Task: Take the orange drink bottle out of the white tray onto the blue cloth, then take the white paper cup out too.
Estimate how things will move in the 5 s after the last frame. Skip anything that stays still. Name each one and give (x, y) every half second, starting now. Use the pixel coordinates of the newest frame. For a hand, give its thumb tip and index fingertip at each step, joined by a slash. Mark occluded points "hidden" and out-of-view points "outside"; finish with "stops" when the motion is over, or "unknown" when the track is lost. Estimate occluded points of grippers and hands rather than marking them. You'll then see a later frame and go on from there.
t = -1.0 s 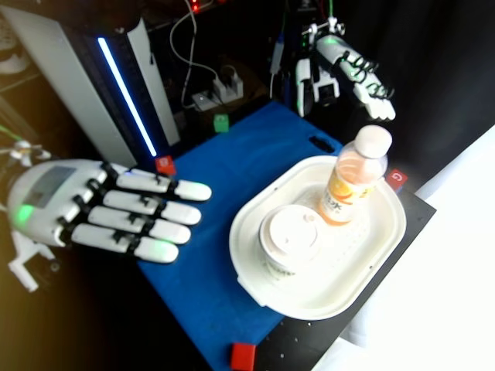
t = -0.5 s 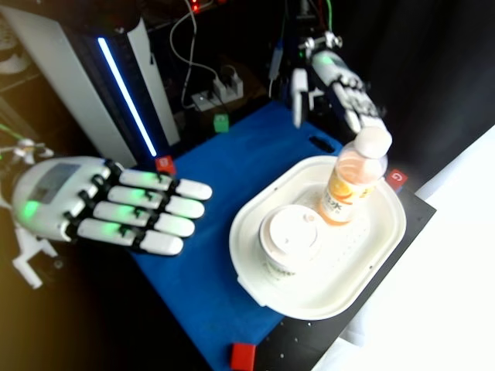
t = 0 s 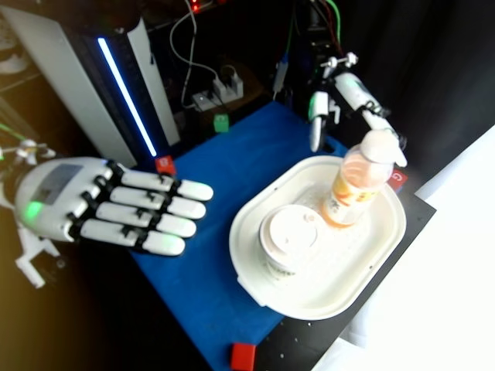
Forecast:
orange drink bottle: (358, 180) (360, 182) (355, 178) (349, 174) (338, 164) (303, 135) (268, 106) (271, 123) stops
left robot hand: (144, 192)/(212, 193) (145, 190)/(213, 191) (146, 190)/(214, 191) (147, 190)/(215, 191) (147, 190)/(216, 191) (148, 190)/(216, 191) (148, 190)/(217, 192) (148, 190)/(217, 192) (155, 191)/(225, 192) (236, 199)/(308, 202) (275, 222)/(347, 257)
right robot hand: (315, 150)/(404, 165) (330, 160)/(429, 174) (324, 165)/(416, 177) (318, 170)/(403, 180) (308, 169)/(383, 178) (283, 138)/(332, 155) (259, 108)/(282, 133) (253, 113)/(296, 144) (271, 90)/(332, 115) (290, 94)/(382, 104) (298, 92)/(387, 100)

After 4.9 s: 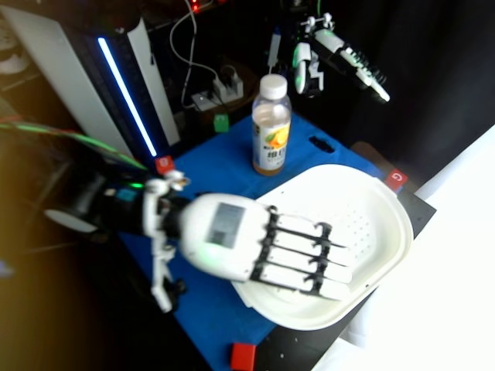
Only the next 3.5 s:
white paper cup with lid: (284, 247) (285, 249) (253, 206) (221, 162) (193, 167) stops
white perforated tray: (319, 247) (319, 247) (312, 243) (306, 240) stops
left robot hand: (276, 222)/(350, 257) (271, 223)/(334, 260) (244, 185)/(317, 212) (217, 147)/(299, 163) (184, 148)/(233, 165) (184, 148)/(241, 151) (152, 128)/(218, 112) (118, 107)/(188, 79)
right robot hand: (299, 92)/(387, 100) (297, 93)/(387, 100) (297, 93)/(385, 100) (298, 93)/(383, 99) (299, 91)/(387, 97) (300, 91)/(387, 97) (302, 91)/(389, 93) (303, 90)/(389, 89)

